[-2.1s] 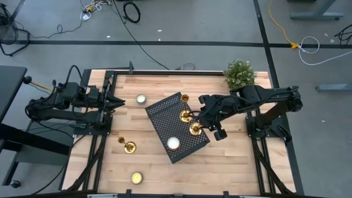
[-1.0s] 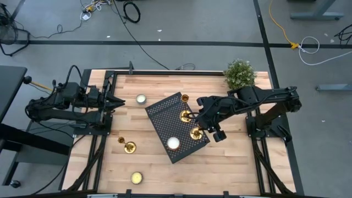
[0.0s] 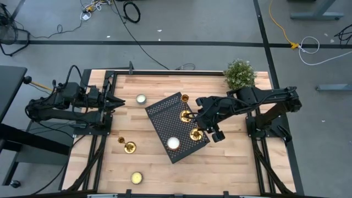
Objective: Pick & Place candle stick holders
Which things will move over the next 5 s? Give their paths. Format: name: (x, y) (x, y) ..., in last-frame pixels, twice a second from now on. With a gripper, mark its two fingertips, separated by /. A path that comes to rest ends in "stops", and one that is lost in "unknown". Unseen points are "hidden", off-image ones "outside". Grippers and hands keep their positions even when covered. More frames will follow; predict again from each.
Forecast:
robot's right gripper: (198, 131)/(195, 124) (198, 132)/(194, 122) (198, 130)/(194, 119) (198, 129)/(194, 117) (198, 131)/(193, 115) (200, 129)/(194, 113) (201, 122)/(197, 105) (202, 122)/(198, 105) (208, 119)/(206, 103) (209, 123)/(207, 109) (203, 122)/(202, 108)

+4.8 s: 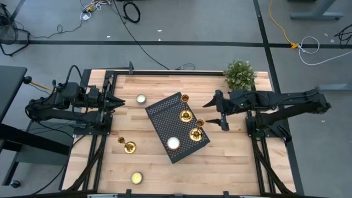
robot's right gripper: (205, 121)/(204, 108) (203, 122)/(201, 108) (207, 121)/(206, 109) (213, 120)/(212, 113) (214, 119)/(214, 117) (217, 119)/(217, 119) (219, 120)/(219, 120) (221, 120)/(221, 120) stops

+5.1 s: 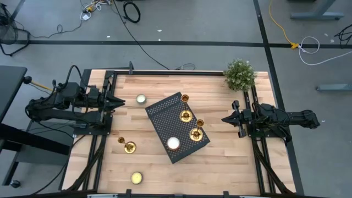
robot's left gripper: (125, 101)/(125, 103) (125, 101)/(125, 103) (125, 101)/(125, 103) (125, 101)/(125, 103) (125, 110)/(125, 112) (129, 117)/(128, 119) (127, 115)/(127, 117) (126, 119)/(125, 121) (127, 113)/(124, 122) (127, 115)/(123, 127) (127, 118)/(122, 131)

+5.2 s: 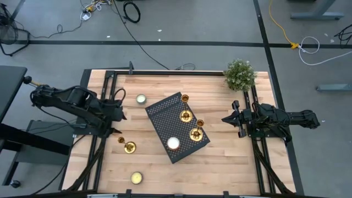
robot's left gripper: (127, 120)/(122, 133) (126, 128)/(119, 141) (127, 137)/(119, 149) (129, 135)/(122, 148) (128, 135)/(122, 148) (128, 137)/(123, 148) (129, 139)/(125, 147) (127, 141)/(123, 148) stops

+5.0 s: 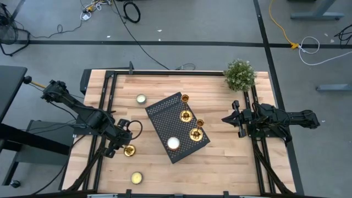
tall gold candlestick holder: (127, 147) (125, 140) (122, 134) (125, 121) (131, 107) (143, 96) (156, 89) (161, 91) (166, 92) (171, 93) (173, 94)
robot's left gripper: (126, 143)/(124, 148) (125, 135)/(122, 140) (119, 128)/(117, 133) (119, 121)/(117, 127) (120, 106)/(119, 112) (129, 86)/(130, 93) (149, 85)/(150, 91) (161, 86)/(161, 92) (163, 82)/(163, 88) (172, 83)/(172, 89) (179, 85)/(178, 90)

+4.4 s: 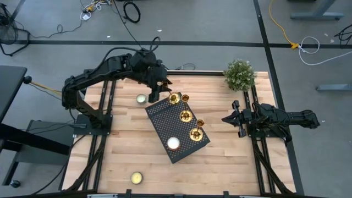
tall gold candlestick holder: (171, 93) (173, 94) (175, 95) stops
robot's left gripper: (171, 83)/(171, 89) (178, 85)/(177, 91) (182, 86)/(182, 91) (184, 85)/(183, 91) (184, 83)/(183, 89) (182, 80)/(181, 92) (170, 79)/(170, 90) (156, 79)/(157, 90) (151, 81)/(152, 91) stops

